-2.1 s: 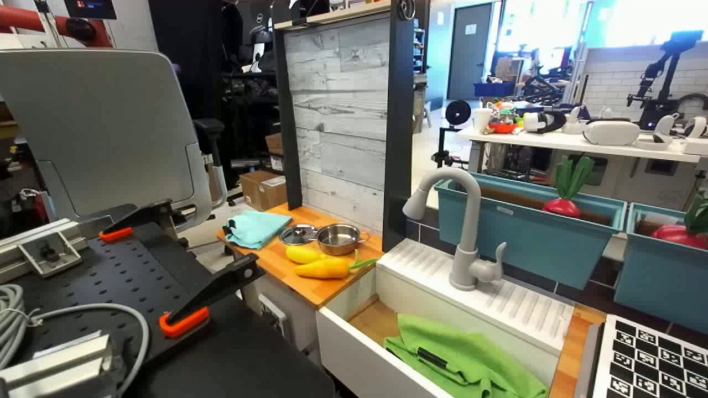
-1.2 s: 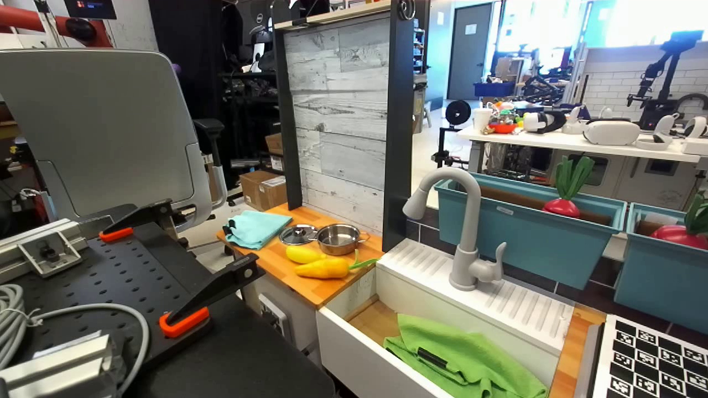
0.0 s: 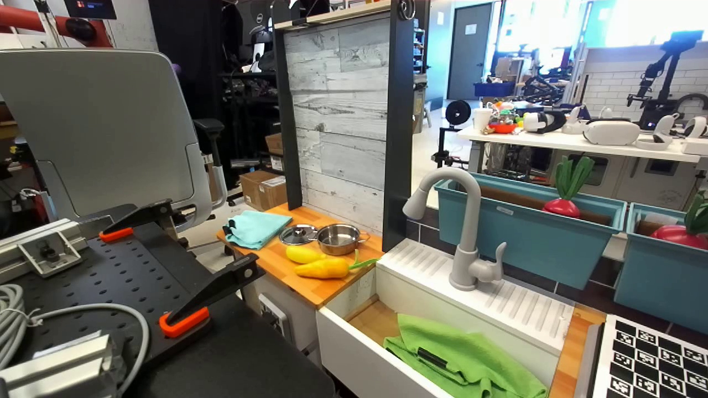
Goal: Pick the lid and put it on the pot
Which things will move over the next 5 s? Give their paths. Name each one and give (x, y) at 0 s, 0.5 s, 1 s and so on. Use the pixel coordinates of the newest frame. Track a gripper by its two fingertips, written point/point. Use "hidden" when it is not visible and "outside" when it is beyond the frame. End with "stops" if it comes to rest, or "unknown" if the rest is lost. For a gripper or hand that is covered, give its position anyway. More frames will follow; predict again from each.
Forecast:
gripper: outside outside (176, 24)/(149, 25) (226, 85)/(200, 81) (258, 134)/(233, 126) (278, 172)/(256, 163) (282, 195)/(260, 186) (288, 206)/(267, 197) (295, 218)/(274, 208) (299, 225)/(279, 215) (303, 229)/(282, 220)

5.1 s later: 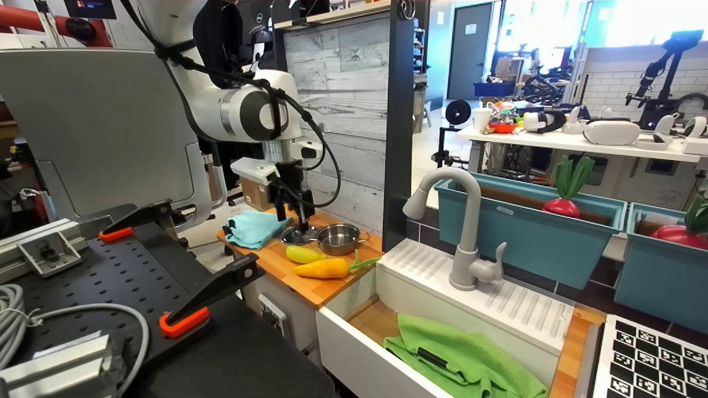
steel pot lid with black knob: (298, 234) (298, 234) (297, 233) (298, 230) (307, 222) (317, 218) (325, 221) (332, 226) (337, 230) stops
gripper: (304, 230)/(283, 221) (304, 234)/(287, 226) (300, 232)/(294, 229) (301, 230)/(296, 227) (309, 220)/(305, 218) (320, 218)/(315, 215) (327, 222)/(322, 219) (334, 225)/(330, 222) (340, 230)/(336, 226) (340, 232)/(336, 228) (335, 234)/(332, 230)

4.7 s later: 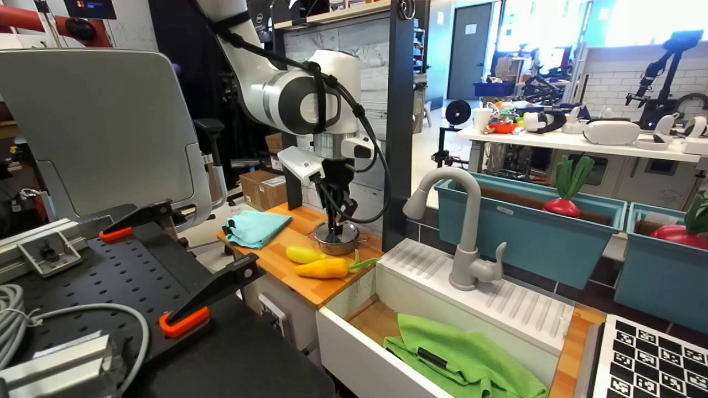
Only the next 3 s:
gripper: (337, 233)/(333, 229) (336, 234)/(332, 230) (339, 235)/(335, 231) (341, 238)/(331, 228) (345, 237)/(328, 219) (336, 229)/(317, 212) (317, 203)/(294, 191)

